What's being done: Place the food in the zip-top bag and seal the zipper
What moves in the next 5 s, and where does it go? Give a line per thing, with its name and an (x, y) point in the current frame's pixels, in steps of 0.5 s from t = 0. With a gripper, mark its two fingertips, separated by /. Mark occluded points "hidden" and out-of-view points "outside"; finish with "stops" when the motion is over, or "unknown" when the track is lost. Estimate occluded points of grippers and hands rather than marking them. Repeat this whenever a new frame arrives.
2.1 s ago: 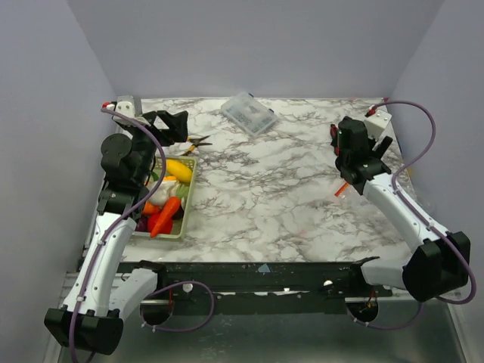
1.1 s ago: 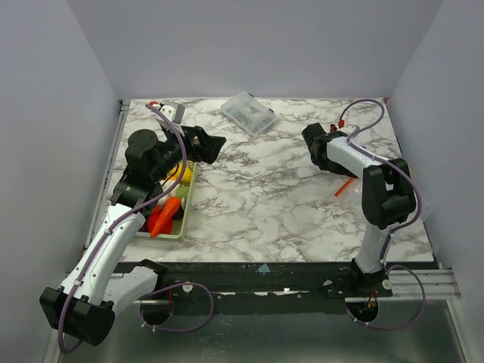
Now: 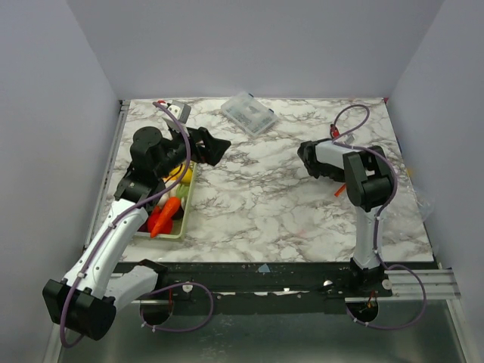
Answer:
clear zip-top bag with orange zipper: (387, 198) (387, 198) (352, 195) (321, 191) (291, 186) (282, 184) (279, 186) (276, 191) (272, 191) (276, 191) (282, 192)
robot's left gripper: (207, 132)/(230, 141) (208, 133)/(231, 142) (212, 135)/(234, 143) (223, 143)/(242, 147) (234, 162)/(250, 160) (242, 167)/(251, 166) (247, 172)/(247, 172) (245, 177)/(245, 177) (231, 178)/(231, 178) (207, 179)/(233, 180) (160, 208)/(190, 202)
robot's right gripper: (357, 178)/(368, 180) (364, 181)/(364, 181) (333, 177)/(333, 177) (284, 185)/(284, 185) (264, 182)/(264, 182) (257, 180)/(257, 180) (257, 178)/(260, 178) (256, 175)/(258, 174) (270, 162)/(270, 162) (266, 167)/(266, 167) (266, 170)/(266, 170)

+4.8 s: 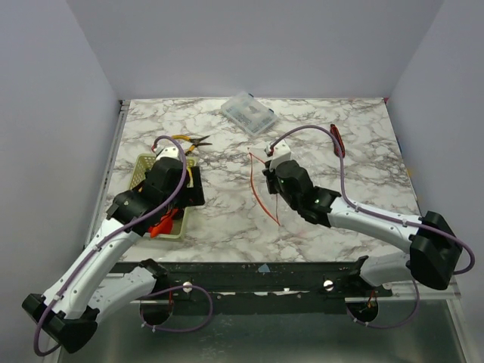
clear zip-top bag with orange zipper: (282, 192) (283, 192) (283, 192) (283, 192) (283, 192) (283, 192) (283, 192) (285, 191) (284, 190) (275, 187) (267, 186)
orange toy carrot: (168, 213) (168, 213) (168, 213) (170, 215) (172, 211) (201, 203) (239, 203) (247, 203) (246, 197) (244, 190) (244, 180)
robot's left gripper: (173, 194)/(203, 192) (154, 213)/(183, 205) (157, 210)/(183, 204) (163, 210)/(180, 207) (165, 203)/(179, 201) (200, 198)/(212, 196) (240, 201)/(247, 198) (246, 200)/(254, 195) (244, 196)/(251, 188) (242, 188)/(250, 182) (240, 179)/(248, 172)
robot's right gripper: (266, 171)/(266, 171) (264, 173)/(264, 173) (263, 174)/(263, 174) (262, 174)/(262, 174) (262, 174)/(262, 174) (262, 174)/(262, 174) (262, 174)/(262, 174) (265, 173)/(265, 173) (265, 171)/(265, 171) (260, 166)/(260, 166) (255, 170)/(255, 170)

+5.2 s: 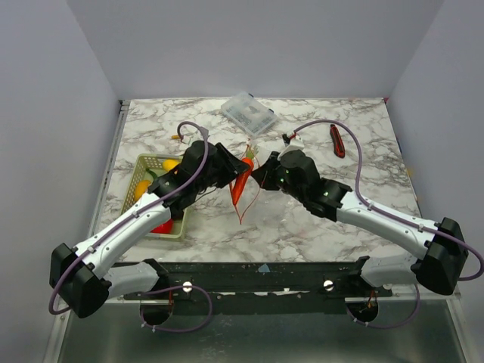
clear zip-top bag with orange zipper: (265, 186) (259, 181) (261, 183) (263, 184) (267, 185) (273, 186) (274, 186) (274, 186) (274, 186) (282, 184) (289, 189)
orange toy carrot: (244, 176) (242, 170) (247, 180) (252, 190) (258, 195) (268, 198) (264, 193) (264, 193) (264, 193) (273, 189) (289, 190)
white toy mushroom cluster: hidden (165, 194) hidden hidden hidden (169, 197) (169, 197) (169, 197) (169, 198) (174, 194) (191, 188)
robot's left gripper: (240, 172)/(248, 166) (238, 166)/(246, 160) (231, 174)/(253, 167) (213, 182)/(237, 184) (189, 179)/(215, 179) (149, 184)/(178, 178) (153, 180)/(178, 179) (163, 175)/(184, 180) (165, 183)/(179, 188) (168, 182)/(172, 184) (174, 166)/(179, 166)
robot's right gripper: (252, 173)/(252, 173) (249, 171)/(249, 171) (252, 168)/(252, 168) (253, 169)/(253, 169) (264, 168)/(264, 168) (269, 169)/(269, 169) (271, 169)/(271, 169) (271, 169)/(271, 169) (270, 169)/(270, 169) (272, 170)/(272, 170) (295, 157)/(295, 157)

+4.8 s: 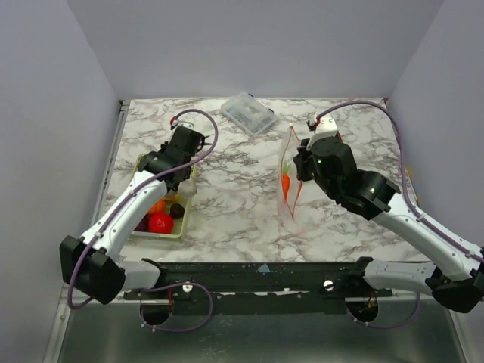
clear zip-top bag with orange zipper: (295, 180) (280, 203) (270, 201) (262, 197) (258, 197) (250, 196) (235, 184) (228, 183) (239, 192) (243, 189) (246, 184)
orange toy carrot: (286, 184) (294, 200) (281, 201) (269, 201) (264, 204) (254, 209) (235, 182) (228, 183) (251, 200) (255, 201) (251, 193)
white toy mushroom cluster: (181, 188) (205, 189) (230, 190) (243, 194) (247, 198) (243, 195) (237, 192) (233, 191) (238, 192) (241, 192) (246, 192)
robot's left gripper: (170, 170)/(175, 171) (191, 165)/(196, 166) (231, 182)/(233, 183) (233, 176)/(234, 180) (241, 182)/(241, 186) (237, 181)/(239, 184) (230, 178)/(233, 179) (222, 177)/(226, 176) (211, 174)/(233, 171) (207, 189)/(226, 187) (225, 189)/(227, 188)
robot's right gripper: (296, 157)/(296, 157) (255, 184)/(255, 184) (243, 179)/(243, 179) (238, 180)/(238, 180) (240, 179)/(240, 179) (241, 173)/(241, 173) (239, 174)/(239, 174) (235, 176)/(235, 176) (238, 171)/(238, 171) (243, 171)/(243, 171) (250, 171)/(250, 171)

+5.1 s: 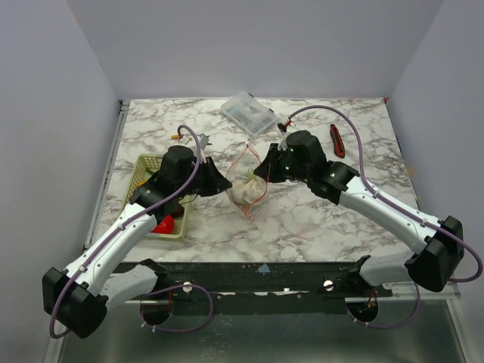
clear zip-top bag with orange zipper: (247, 182) (258, 185) (267, 181) (273, 189) (273, 189) (273, 189) (272, 190) (272, 190) (270, 191) stops
orange toy carrot: (250, 191) (259, 200) (265, 184) (274, 195) (274, 195) (274, 195) (273, 196) stops
white toy mushroom cluster: (247, 192) (257, 198) (268, 191) (273, 198) (273, 198) (273, 198) (272, 199) (272, 200) (270, 200) stops
yellow toy mango: hidden (176, 170) hidden (178, 171) (179, 172) (179, 172) (180, 171) (177, 165) (212, 166) (249, 174) (251, 163)
robot's left gripper: (231, 184)/(232, 184) (244, 185)/(245, 185) (234, 185)/(248, 185) (178, 178)/(205, 176) (154, 182)/(178, 172) (162, 171)/(179, 161) (168, 170)/(178, 162) (160, 162)/(171, 154) (198, 157)/(209, 159) (245, 169)/(255, 181) (242, 157)/(255, 166)
robot's right gripper: (255, 171)/(255, 171) (266, 166)/(266, 166) (275, 164)/(275, 164) (273, 167)/(273, 167) (272, 167)/(272, 167) (271, 167)/(271, 167) (270, 168)/(270, 168) (269, 168)/(269, 168) (265, 169)/(265, 169) stops

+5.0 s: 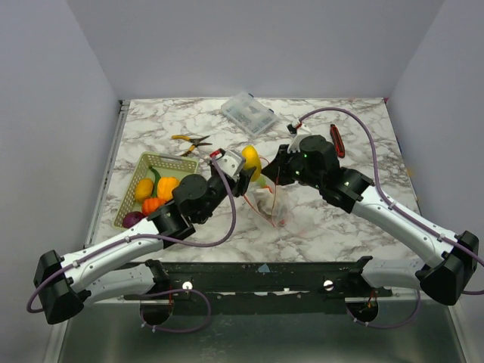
orange toy carrot: (270, 198) (269, 199) (269, 199) (269, 198) (267, 194) (265, 186) stops
white toy mushroom cluster: (269, 203) (270, 205) (270, 205) (270, 205) (270, 204) (267, 198) stops
yellow toy mango: (251, 163) (254, 193) (254, 199) (255, 200) (271, 200) stops
robot's left gripper: (242, 157)/(255, 166) (233, 159)/(258, 174) (212, 165)/(240, 175) (242, 195)/(251, 199) (267, 197)/(267, 197) (255, 200)/(255, 200) (221, 187)/(237, 185) (162, 193)/(187, 184) (136, 215)/(155, 194) (146, 217)/(157, 196) (145, 219)/(157, 195)
robot's right gripper: (262, 171)/(262, 171) (262, 171)/(262, 171) (261, 172)/(261, 172) (261, 171)/(261, 171) (273, 156)/(273, 156) (272, 161)/(272, 161) (274, 163)/(274, 163) stops

